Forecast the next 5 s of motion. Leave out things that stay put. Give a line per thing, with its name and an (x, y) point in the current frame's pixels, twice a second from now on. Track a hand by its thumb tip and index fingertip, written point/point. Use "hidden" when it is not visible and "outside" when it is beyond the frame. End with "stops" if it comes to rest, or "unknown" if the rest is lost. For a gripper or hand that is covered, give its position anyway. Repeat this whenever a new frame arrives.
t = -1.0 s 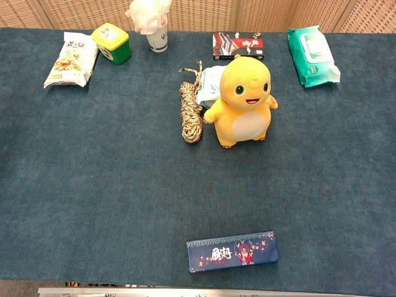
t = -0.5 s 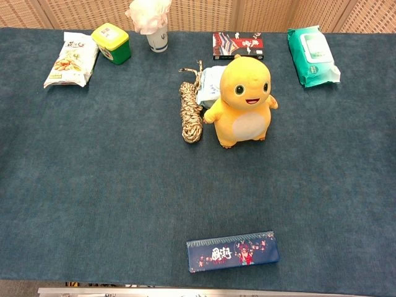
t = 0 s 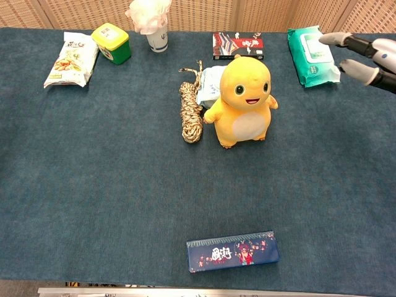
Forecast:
five-fingered robot hand: (340, 64)/(319, 40) (268, 60)/(246, 41) (219, 74)/(205, 54) (218, 85)/(203, 61) (221, 80)/(206, 51) (220, 93)/(207, 63) (232, 83)/(222, 54) (229, 77)/(215, 44) (221, 92)/(209, 59) (232, 81)/(222, 50) (264, 70)/(256, 27)

